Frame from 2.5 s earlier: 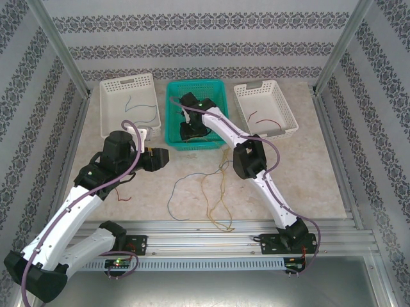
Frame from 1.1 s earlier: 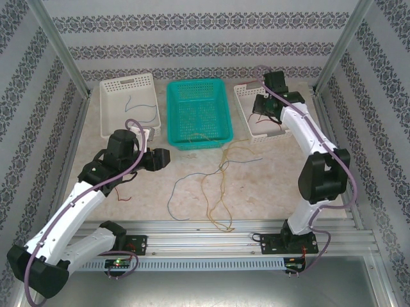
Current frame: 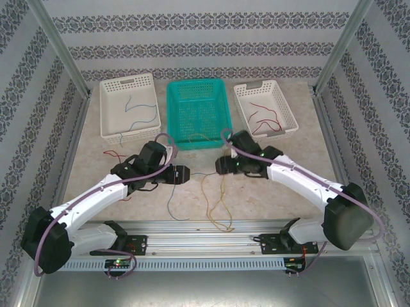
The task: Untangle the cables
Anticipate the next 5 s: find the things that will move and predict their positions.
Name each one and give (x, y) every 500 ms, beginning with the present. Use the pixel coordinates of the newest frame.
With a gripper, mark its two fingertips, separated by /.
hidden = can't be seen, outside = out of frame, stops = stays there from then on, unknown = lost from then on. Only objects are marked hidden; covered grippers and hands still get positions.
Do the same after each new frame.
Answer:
yellow cable: (224, 179) (224, 179) (218, 168) (214, 153) (213, 144) (220, 124) (217, 128) stops
yellow cable: (222, 189) (222, 189) (213, 178) (205, 161) (206, 153) (219, 149) (224, 155) (221, 155) (218, 154) stops
orange-yellow cable: (209, 187) (208, 187) (206, 187) (198, 183) (196, 181) stops
blue cable: (200, 179) (200, 179) (193, 176) (187, 173) (193, 176) (198, 176) stops
robot's left gripper: (177, 173)/(189, 174) (176, 176)/(189, 177) (178, 178)/(190, 179) (191, 175)/(203, 176) (194, 178)/(207, 179) (191, 179)/(203, 181) (196, 147)/(206, 151) (199, 154)/(203, 158) (204, 154)/(202, 159) (213, 162)/(211, 168) (218, 164)/(217, 167)
robot's right gripper: (219, 166)/(234, 164) (218, 192)/(228, 190) (219, 183)/(219, 183) (210, 153)/(210, 153) (209, 145)/(209, 145) (225, 139)/(225, 139) (220, 146)/(220, 146) (219, 145)/(219, 145) (217, 144)/(217, 144) (214, 143)/(214, 143) (210, 145)/(210, 145)

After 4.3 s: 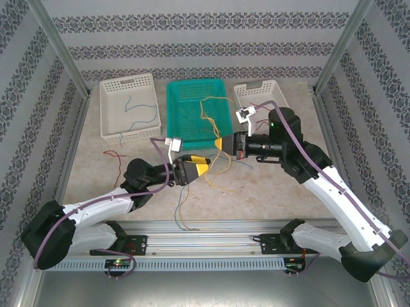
yellow cable: (217, 130) (215, 130) (213, 129) (229, 133) (252, 134) (270, 125) (248, 121) (213, 104) (196, 102) (200, 111) (198, 112)
yellow cable: (217, 153) (216, 154) (215, 155) (209, 151) (196, 144) (165, 138) (142, 128) (141, 125) (150, 122) (157, 122) (177, 122)
robot's left gripper: (210, 160)/(208, 166) (218, 164)/(217, 168) (218, 165)/(218, 165) (203, 161)/(203, 161) (171, 150)/(171, 150) (154, 152)/(154, 152) (136, 143)/(136, 143) (135, 141)/(135, 141) (139, 142)/(139, 142) (146, 142)/(146, 142) (156, 139)/(156, 139)
robot's right gripper: (216, 143)/(216, 143) (210, 145)/(210, 145) (210, 145)/(210, 145) (235, 134)/(235, 134) (265, 130)/(265, 130) (288, 132)/(288, 132) (270, 126)/(270, 126) (222, 100)/(222, 100) (201, 99)/(201, 99) (205, 105)/(208, 106) (208, 112)/(217, 114)

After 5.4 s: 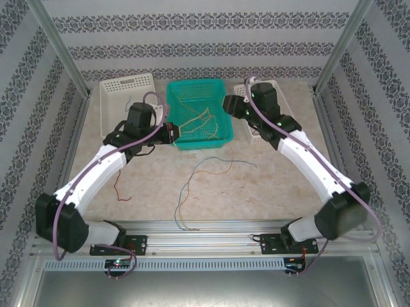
yellow cable: (193, 122) (198, 107) (199, 115) stops
orange-yellow cable: (197, 179) (197, 179) (197, 179) (197, 179) (197, 179) (196, 180) (216, 133) (241, 75) (220, 67) (198, 75) (198, 84)
blue cable: (199, 177) (199, 177) (199, 177) (199, 177) (199, 177) (198, 178) (200, 180) (203, 183) stops
robot's left gripper: (179, 131)/(179, 131) (192, 114)/(192, 114) (191, 125)/(193, 125) (187, 111)/(207, 110) (165, 105)/(190, 106) (140, 142)/(164, 144) (137, 153)/(161, 155) (159, 160)/(180, 160) (161, 164)/(181, 165) (161, 172)/(181, 174) (161, 177)/(180, 178)
robot's right gripper: (227, 100)/(238, 102) (233, 133)/(244, 133) (236, 154)/(248, 154) (231, 160)/(243, 160) (225, 154)/(236, 154) (227, 152)/(230, 151) (233, 132)/(233, 132) (244, 87)/(244, 87) (224, 43)/(224, 43) (198, 51)/(198, 51) (212, 19)/(212, 19)

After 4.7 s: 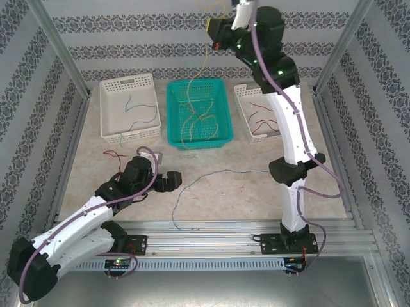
orange-yellow cable: (197, 74) (198, 92) (199, 109) (201, 121) (202, 123) stops
blue cable: (204, 184) (204, 184) (204, 184) (204, 184) (204, 184) (204, 184) (189, 151) (158, 109) (130, 86) (128, 96) (128, 106)
robot's left gripper: (160, 175)/(180, 176) (162, 176)/(182, 178) (165, 179)/(184, 181) (167, 182)/(187, 185) (187, 175)/(207, 181) (203, 173)/(210, 176) (207, 163)/(208, 163) (149, 84)/(149, 84) (115, 64)/(115, 64) (120, 72)/(120, 72) (125, 102)/(125, 101)
robot's right gripper: (209, 22)/(210, 22) (202, 47)/(202, 47) (202, 110)/(202, 110) (203, 103)/(214, 103) (220, 97)/(234, 97) (244, 122)/(259, 120) (251, 142)/(265, 139) (246, 146)/(259, 143) (235, 146)/(248, 142) (226, 151)/(238, 146) (217, 157)/(229, 151)

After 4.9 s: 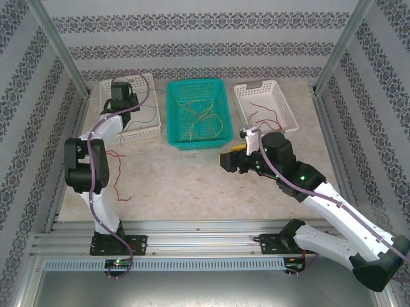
blue cable: (129, 106) (125, 110) (120, 114) stops
red cable with a loop: (118, 173) (118, 173) (118, 173) (118, 173) (118, 173) (118, 173) (118, 173) (118, 173) (118, 173) (122, 173) (126, 173)
robot's left gripper: (126, 99)/(126, 99) (111, 107)/(111, 107) (111, 113)/(121, 109) (102, 102)/(122, 90) (95, 102)/(117, 90) (84, 131)/(108, 118) (81, 148)/(104, 133) stops
robot's right gripper: (219, 155)/(231, 150) (213, 160)/(224, 154) (206, 165)/(217, 159) (197, 169)/(209, 163) (178, 169)/(190, 162) (138, 174)/(149, 166) (126, 197)/(136, 191) (120, 197)/(125, 195) (120, 203)/(127, 201) (124, 202)/(124, 202) (131, 203)/(131, 203)

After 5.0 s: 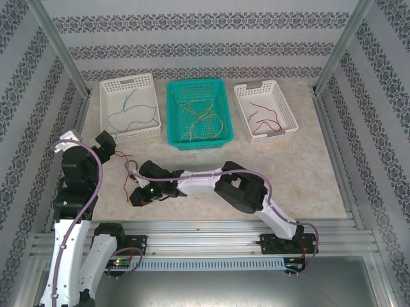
red cable with a loop: (126, 173) (141, 156) (158, 138) (213, 107) (258, 87) (277, 90) (271, 106) (268, 115) stops
robot's left gripper: (80, 149)/(103, 134) (80, 148)/(103, 134) (86, 147)/(109, 134) (96, 145)/(118, 133) (101, 145)/(123, 134) (105, 145)/(127, 135) (107, 145)/(129, 135) (108, 145)/(131, 136) (111, 145)/(134, 137) (117, 146)/(141, 141) (115, 154)/(139, 150)
robot's right gripper: (131, 203)/(132, 203) (137, 193)/(137, 193) (156, 174)/(156, 174) (206, 133)/(206, 133) (249, 100)/(249, 100) (263, 90)/(263, 90) (249, 105)/(249, 105) (246, 110)/(252, 116) (263, 96)/(277, 103) (285, 122)/(310, 129) (278, 149)/(301, 154)

